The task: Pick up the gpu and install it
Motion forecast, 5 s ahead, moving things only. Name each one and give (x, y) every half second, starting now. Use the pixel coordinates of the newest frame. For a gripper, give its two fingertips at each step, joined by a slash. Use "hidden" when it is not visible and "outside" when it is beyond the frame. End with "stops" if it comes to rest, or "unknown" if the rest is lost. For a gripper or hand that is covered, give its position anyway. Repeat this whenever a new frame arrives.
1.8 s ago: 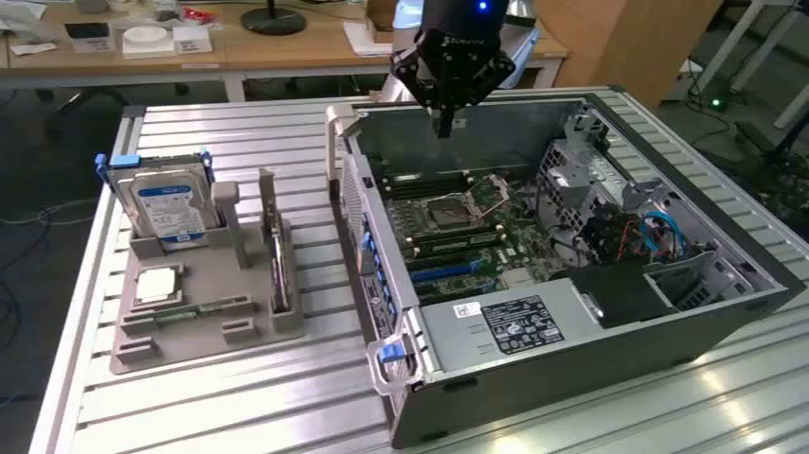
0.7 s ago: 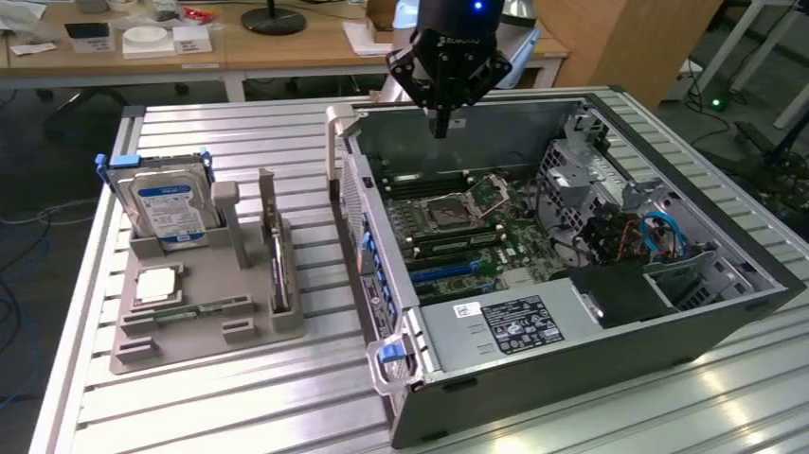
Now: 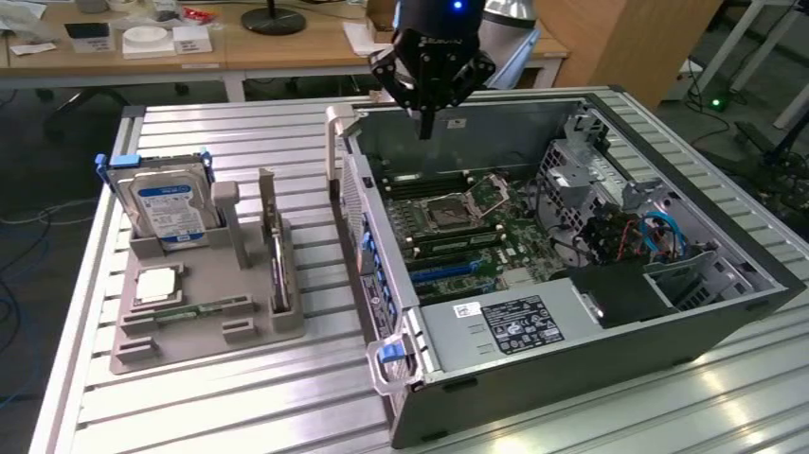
gripper: (425, 135)/(424, 135) (406, 137)/(405, 137) (386, 139)/(385, 139) (366, 140)/(365, 140) (345, 142)/(345, 142) (324, 144)/(323, 144) (302, 146)/(301, 146) (280, 148)/(279, 148) (257, 150)/(256, 150) (243, 151)/(243, 151) (243, 151)/(243, 151)

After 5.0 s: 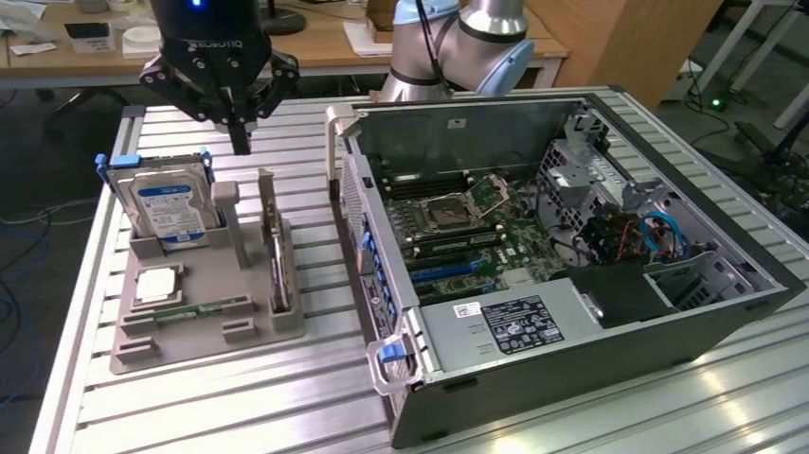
gripper: (243, 151)/(243, 151) (243, 151)/(243, 151) (246, 151)/(240, 152) (253, 151)/(233, 152) (264, 149)/(220, 151) (270, 147)/(212, 150) (269, 150)/(212, 155) (272, 156)/(216, 163) (275, 164)/(219, 171) (278, 171)/(224, 178) (280, 177)/(226, 185)

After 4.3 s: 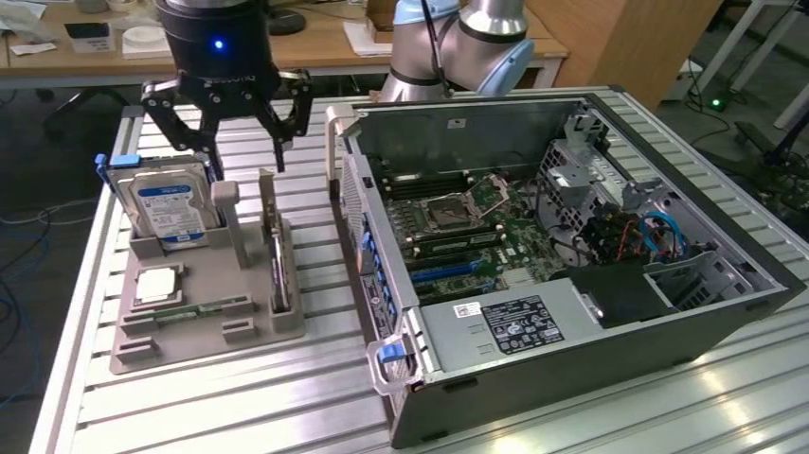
gripper: (277, 168)/(222, 175) (280, 174)/(226, 182) (280, 180)/(227, 188) (281, 186)/(229, 194) (284, 191)/(233, 200) (287, 197)/(236, 205) (289, 203)/(238, 211) (290, 210)/(240, 217) (291, 217)/(241, 224) (292, 225)/(243, 232) (293, 230)/(245, 237)

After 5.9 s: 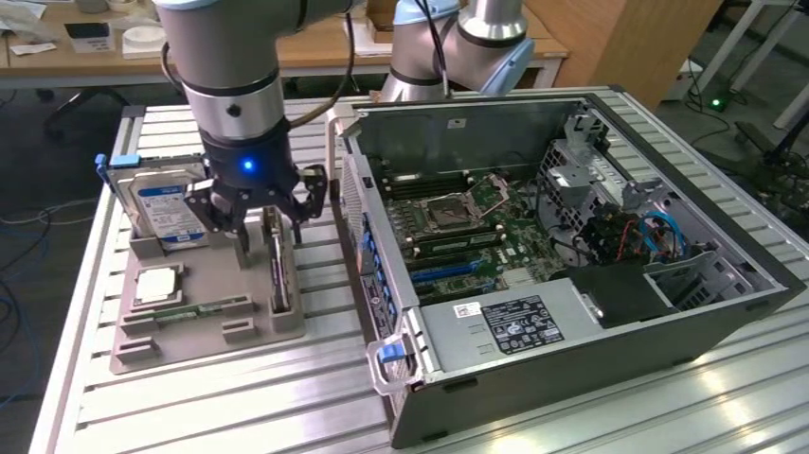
gripper: (295, 240)/(248, 247) (296, 245)/(249, 252) (297, 250)/(251, 256) (297, 254)/(252, 261) (297, 256)/(253, 262) (298, 261)/(254, 265) stops

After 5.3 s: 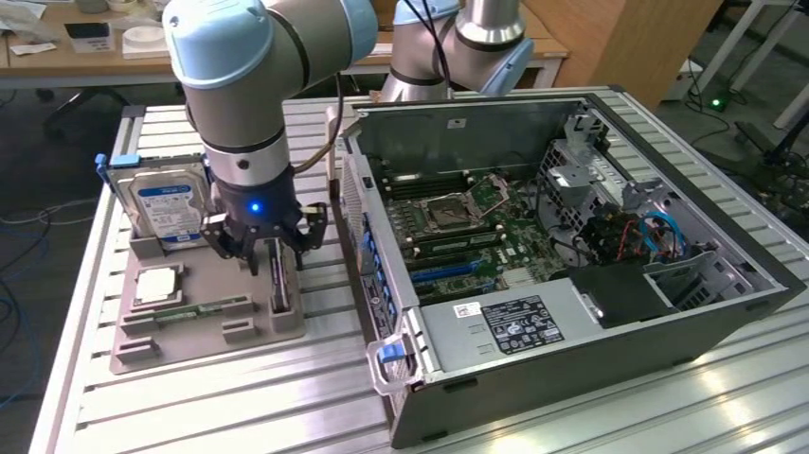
gripper: (299, 267)/(256, 271) (294, 268)/(261, 272) (291, 269)/(265, 272) (288, 269)/(268, 272) stops

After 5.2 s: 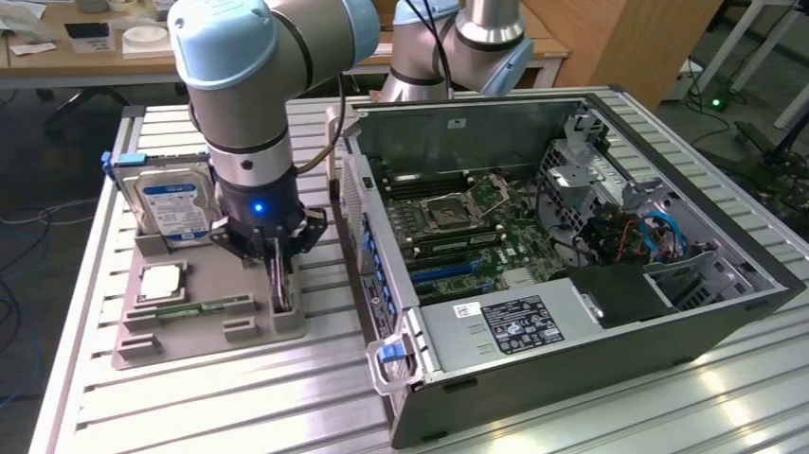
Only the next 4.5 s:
graphics card: (278, 257) (278, 251) (275, 241) (272, 230) (270, 218) (268, 207) (266, 195) (264, 183) (261, 169) (259, 155)
gripper: (288, 270)/(273, 272) (287, 264)/(272, 265) (285, 253)/(269, 254) (284, 241)/(267, 242) (282, 229)/(265, 230) (280, 217)/(263, 218) (278, 205)/(261, 206) (277, 192)/(258, 193) (275, 179)/(256, 180) (272, 164)/(253, 165)

